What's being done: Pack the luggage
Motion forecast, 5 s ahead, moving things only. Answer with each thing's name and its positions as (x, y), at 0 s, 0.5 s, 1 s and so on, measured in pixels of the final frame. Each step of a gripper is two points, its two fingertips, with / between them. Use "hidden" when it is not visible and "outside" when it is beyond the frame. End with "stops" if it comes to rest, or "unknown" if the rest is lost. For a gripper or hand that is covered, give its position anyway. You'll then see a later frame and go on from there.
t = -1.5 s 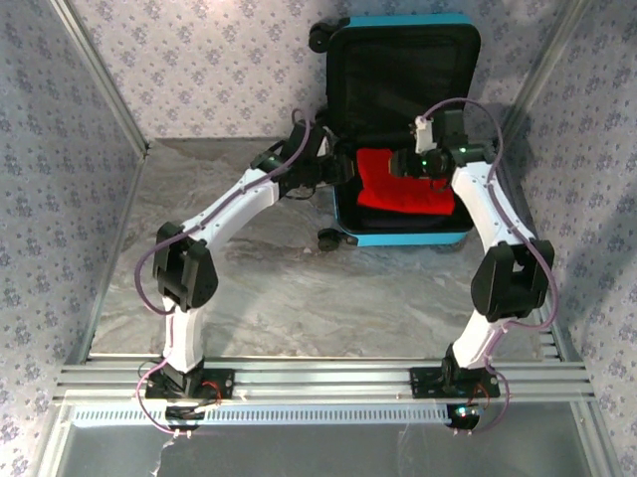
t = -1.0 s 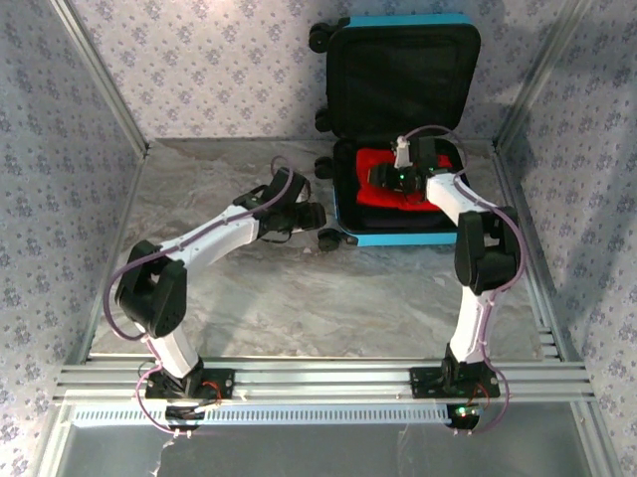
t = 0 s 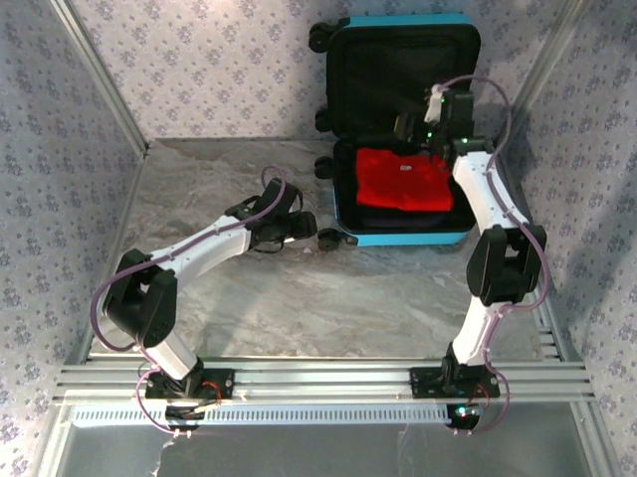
teal hard-shell suitcase: (398, 132) (398, 132) (398, 132) (398, 132) (398, 132) (386, 133) (365, 139) (343, 146) (318, 155) (320, 172) (317, 192)
folded red shirt: (403, 181) (403, 181) (403, 181) (403, 181) (403, 181) (396, 182) (374, 186) (349, 191) (324, 198) (321, 207) (321, 207)
folded dark garment: (401, 203) (401, 203) (401, 203) (401, 203) (401, 203) (396, 204) (374, 209) (348, 214) (321, 223) (315, 232) (315, 232)
robot's left gripper: (293, 231)/(311, 227) (293, 244)/(312, 241) (292, 245)/(311, 241) (296, 239)/(314, 236) (296, 241)/(315, 238) (306, 218)/(324, 216) (318, 206)/(325, 205) (289, 207)/(291, 206) (253, 205)/(264, 202) (222, 179)/(242, 174) (199, 188)/(224, 181)
robot's right gripper: (401, 123)/(418, 126) (428, 61)/(448, 66) (443, 63)/(466, 70) (465, 55)/(495, 65) (457, 64)/(469, 66) (454, 65)/(455, 65) (438, 66)/(438, 66) (423, 76)/(424, 76) (395, 108)/(396, 108) (398, 140)/(399, 140) (384, 179)/(406, 168)

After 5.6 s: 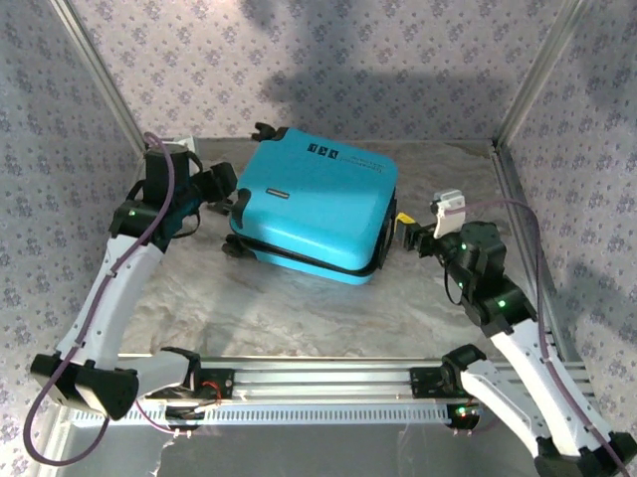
teal hard-shell suitcase: (314, 204) (314, 204) (314, 204) (315, 202) (317, 200) (321, 202) (319, 201) (305, 195) (300, 193) (300, 193) (298, 199)
robot's left gripper: (201, 180)/(227, 172) (217, 190)/(238, 183) (247, 261)/(257, 258) (259, 257)/(267, 255) (243, 211)/(249, 208) (260, 139)/(275, 134) (218, 191)/(237, 185) (217, 231)/(236, 224) (231, 263)/(251, 257) (221, 247)/(245, 238) (208, 234)/(224, 225)
robot's right gripper: (401, 215)/(431, 206) (391, 181)/(422, 180) (373, 128)/(395, 129) (367, 150)/(384, 151) (368, 197)/(385, 195) (333, 250)/(354, 242) (347, 261)/(367, 253) (296, 266)/(312, 256) (342, 204)/(368, 192) (363, 147)/(391, 141) (347, 150)/(369, 146)

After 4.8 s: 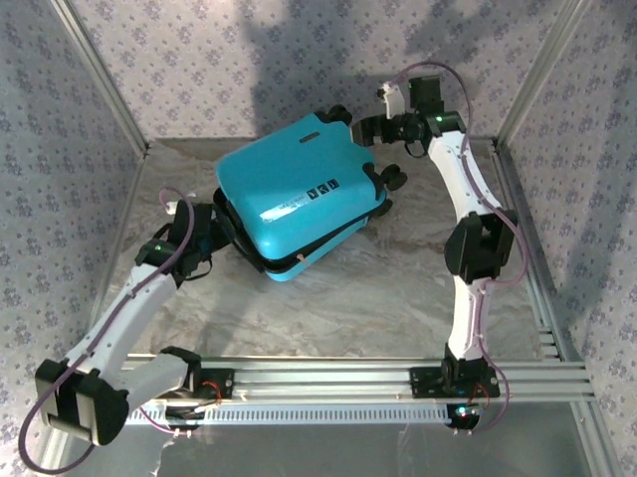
teal hard-shell suitcase: (300, 193) (295, 207) (289, 206) (271, 215) (254, 229) (248, 229) (254, 224) (268, 210) (277, 200) stops
robot's left gripper: (206, 237)/(224, 227) (206, 243)/(223, 232) (195, 242)/(212, 231) (184, 217)/(203, 206) (175, 210)/(195, 199) (148, 221)/(174, 204) (160, 240)/(183, 220) (199, 211)/(221, 197) (194, 221)/(220, 207) (205, 198)/(232, 187) (237, 190)/(266, 186)
robot's right gripper: (353, 133)/(379, 127) (340, 170)/(359, 164) (329, 174)/(349, 169) (324, 176)/(343, 172) (300, 236)/(319, 226) (301, 219)/(323, 209) (296, 231)/(319, 219) (320, 195)/(342, 191) (314, 174)/(335, 170) (328, 177)/(352, 167) (333, 263)/(348, 253)

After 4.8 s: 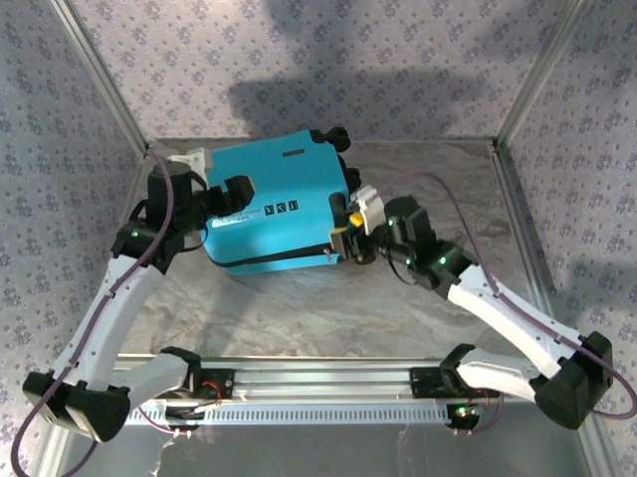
robot's left gripper: (220, 190)/(248, 183) (245, 193)/(275, 190) (246, 193)/(276, 190) (252, 195)/(282, 193) (253, 215)/(282, 213) (244, 213)/(274, 209) (239, 207)/(268, 205) (332, 181)/(355, 199) (373, 188)/(387, 210) (382, 197)/(392, 221) (377, 202)/(386, 226)
robot's right gripper: (332, 232)/(351, 219) (324, 266)/(339, 258) (323, 263)/(340, 259) (321, 261)/(332, 259) (327, 261)/(327, 261) (343, 256)/(344, 256) (354, 250)/(355, 250) (356, 253)/(357, 253) (356, 254)/(356, 254) (355, 258)/(355, 257) (353, 262)/(353, 262)

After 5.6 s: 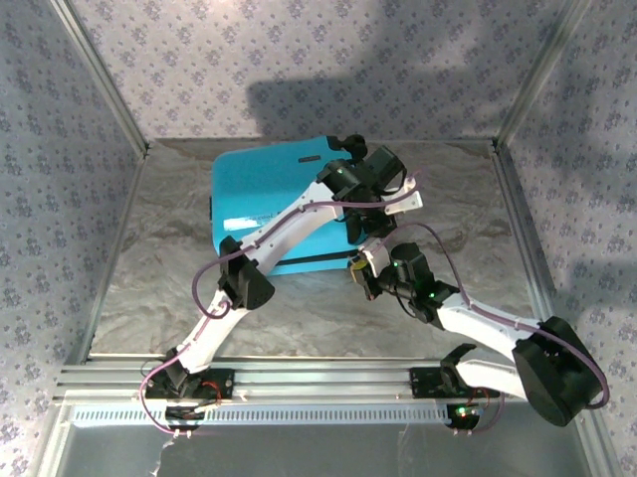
teal hard-shell suitcase: (290, 205) (288, 203) (286, 205) (284, 207) (282, 210) (282, 217) (282, 223) (295, 216) (313, 205) (326, 196) (326, 196)
robot's left gripper: (383, 217)/(386, 229) (380, 211)/(384, 222) (376, 207)/(382, 219) (377, 206)/(383, 217) (378, 222)/(383, 234) (377, 238)/(380, 250) (368, 254)/(370, 267) (328, 244)/(333, 251) (305, 240)/(308, 242) (243, 207)/(245, 207) (279, 224)/(307, 227)
robot's right gripper: (353, 267)/(354, 267) (358, 260)/(358, 260) (369, 251)/(370, 251) (372, 245)/(372, 245) (374, 242)/(374, 242) (371, 227)/(372, 227) (376, 202)/(377, 202) (396, 208)/(396, 208) (400, 221)/(400, 221) (379, 243)/(379, 242) (378, 243)/(378, 243)

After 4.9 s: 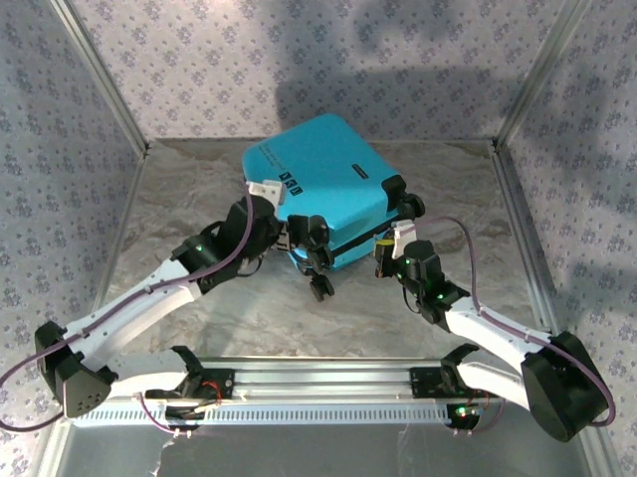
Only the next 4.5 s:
teal hard-shell suitcase: (326, 196) (326, 196) (326, 196) (329, 196) (314, 198) (300, 201) (300, 198) (300, 196) (302, 193) (304, 192)
robot's left gripper: (275, 215)/(302, 218) (294, 254)/(329, 256) (305, 252)/(337, 254) (308, 244)/(323, 243) (276, 247)/(293, 246) (248, 237)/(263, 237) (230, 194)/(254, 196) (292, 212)/(320, 220) (339, 223)/(370, 233) (344, 228)/(374, 239)
robot's right gripper: (378, 243)/(378, 243) (378, 243)/(378, 243) (378, 243)/(378, 243) (381, 243)/(381, 243) (391, 238)/(391, 238) (377, 245)/(377, 245) (369, 244)/(369, 244) stops

